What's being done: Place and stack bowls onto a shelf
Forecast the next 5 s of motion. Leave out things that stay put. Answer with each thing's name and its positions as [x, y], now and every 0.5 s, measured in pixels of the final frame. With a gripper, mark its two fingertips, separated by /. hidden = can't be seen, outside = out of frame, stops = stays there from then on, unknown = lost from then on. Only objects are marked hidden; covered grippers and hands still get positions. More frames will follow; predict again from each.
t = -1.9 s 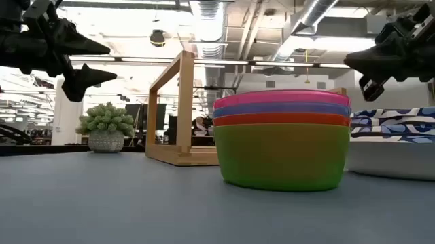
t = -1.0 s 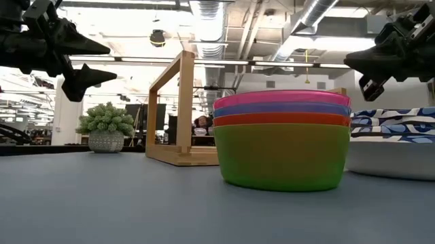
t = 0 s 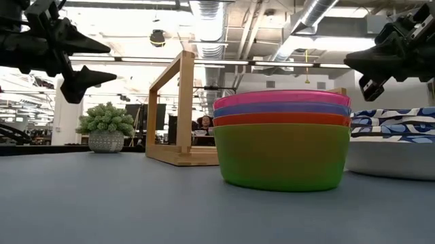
robot's left gripper: [114, 76]/[109, 51] [115, 78]/[112, 52] [116, 69]/[117, 44] [110, 38]/[104, 11] [117, 20]/outside [137, 10]/outside outside [138, 6]/outside [137, 18]/outside stops
robot's right gripper: [346, 61]/[343, 65] [340, 66]/[338, 70] [339, 57]/[338, 63] [339, 55]/[339, 61] [347, 28]/[345, 35] outside outside [286, 55]/[284, 69] [283, 97]/[278, 105] [285, 121]/[281, 125] [284, 122]/[281, 125]

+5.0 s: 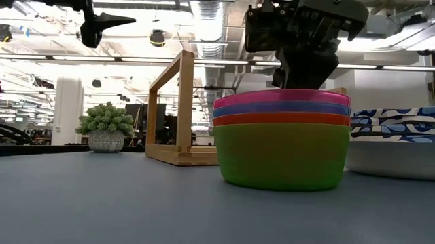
pink plastic bowl: [282, 125] [303, 125] [284, 101] [288, 84] [290, 63] [289, 44] [291, 44] [305, 40] [305, 26] [253, 53] [279, 95]
blue plastic bowl: [282, 136] [303, 136] [284, 112] [288, 106] [291, 91] [289, 73] [288, 88] [290, 113] [288, 118] stops
orange plastic bowl: [282, 147] [303, 147] [283, 123] [285, 138] [287, 146] stops
green plastic bowl: [282, 157] [303, 157] [283, 132] [285, 147] [287, 156] stops
robot's left gripper: [137, 20]/outside [137, 21]/outside [136, 22]/outside [136, 24]/outside [136, 24]/outside [136, 24]/outside [136, 26]/outside [136, 26]/outside [136, 26]/outside [136, 27]/outside [134, 35]/[137, 8]
robot's right gripper: [284, 122]/[281, 125] [281, 122]/[281, 123] [270, 101]/[270, 101] [274, 95]/[274, 96] [272, 92]/[272, 93] [269, 78]/[269, 79] [274, 81]/[274, 82] [276, 79]/[276, 80] [279, 47]/[279, 48] [256, 56]/[256, 56] [272, 102]/[272, 102]

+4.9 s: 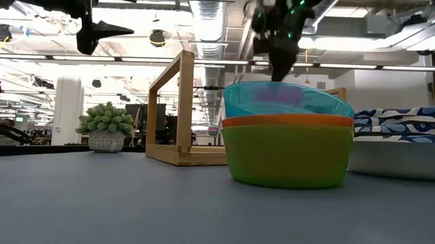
blue plastic bowl: [288, 118] [288, 118] [288, 118] [288, 118] [288, 118] [288, 118] [290, 125] [292, 133] stops
robot's left gripper: [134, 32]/[137, 4] [132, 41]/[137, 16] [130, 45]/[137, 22] [129, 46]/[136, 23] [129, 46]/[136, 23] [129, 46]/[136, 23] [131, 42]/[135, 15] [129, 43]/[132, 16] [129, 44]/[131, 16] [128, 46]/[130, 18] [127, 49]/[130, 22]
robot's right gripper: [271, 92]/[271, 92] [270, 125]/[269, 125] [265, 125]/[265, 125] [262, 124]/[261, 124] [264, 125]/[259, 123] [248, 66]/[245, 71] [257, 15]/[248, 28] [263, 88]/[255, 95] [256, 54]/[251, 64] [268, 101]/[260, 104] [266, 123]/[258, 124]

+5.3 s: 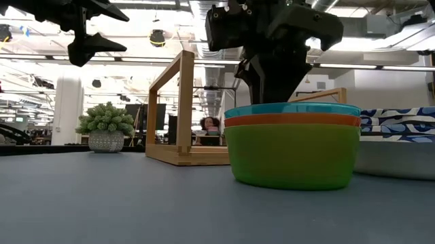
blue plastic bowl: [292, 135] [295, 132] [287, 74] [285, 57] [267, 71] [270, 110] hidden hidden hidden hidden hidden
orange plastic bowl: [292, 147] [295, 144] [285, 101] [279, 145] stops
green plastic bowl: [292, 157] [294, 153] [285, 111] [279, 154] stops
robot's left gripper: [127, 49]/[130, 22] [126, 51]/[129, 25] [125, 52]/[128, 26] [125, 53]/[128, 27] [124, 57]/[130, 32] [123, 60]/[132, 39] stops
robot's right gripper: [266, 128]/[260, 128] [264, 127]/[264, 127] [264, 78]/[264, 78] [273, 73]/[273, 73] [265, 73]/[265, 73] [267, 110]/[267, 110] [264, 121]/[264, 121] [264, 121]/[264, 121] [263, 120]/[262, 121] [256, 108]/[256, 108] [262, 120]/[262, 120]

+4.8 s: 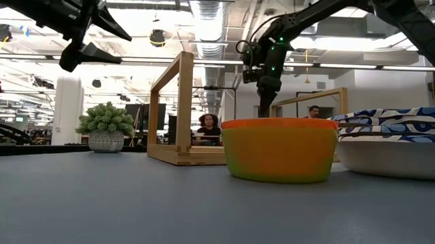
robot's right gripper: [260, 115]/[260, 115] [263, 122]/[263, 122] [255, 117]/[255, 117] [259, 115]/[259, 115] [254, 55]/[254, 58] [262, 81]/[258, 89] [264, 122]/[261, 127] [265, 136]/[263, 139] [264, 135]/[263, 138] [265, 134]/[265, 135] [268, 133]/[268, 133]

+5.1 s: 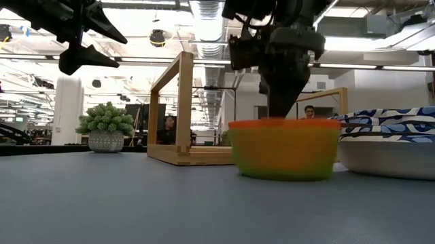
orange plastic bowl: [285, 145] [267, 77] [272, 79] [259, 66] [263, 103] [268, 119] hidden hidden hidden hidden hidden
green plastic bowl: [284, 153] [265, 95] [256, 144] [249, 151] [253, 152] stops
robot's right gripper: [271, 129]/[271, 129] [256, 94]/[256, 94] [258, 95]/[258, 95] [256, 67]/[256, 67] [268, 103]/[268, 103] [269, 120]/[269, 120] [269, 120]/[269, 121] [255, 92]/[256, 97] [244, 85]/[243, 89] [262, 130]/[261, 131] [254, 140]/[253, 141]

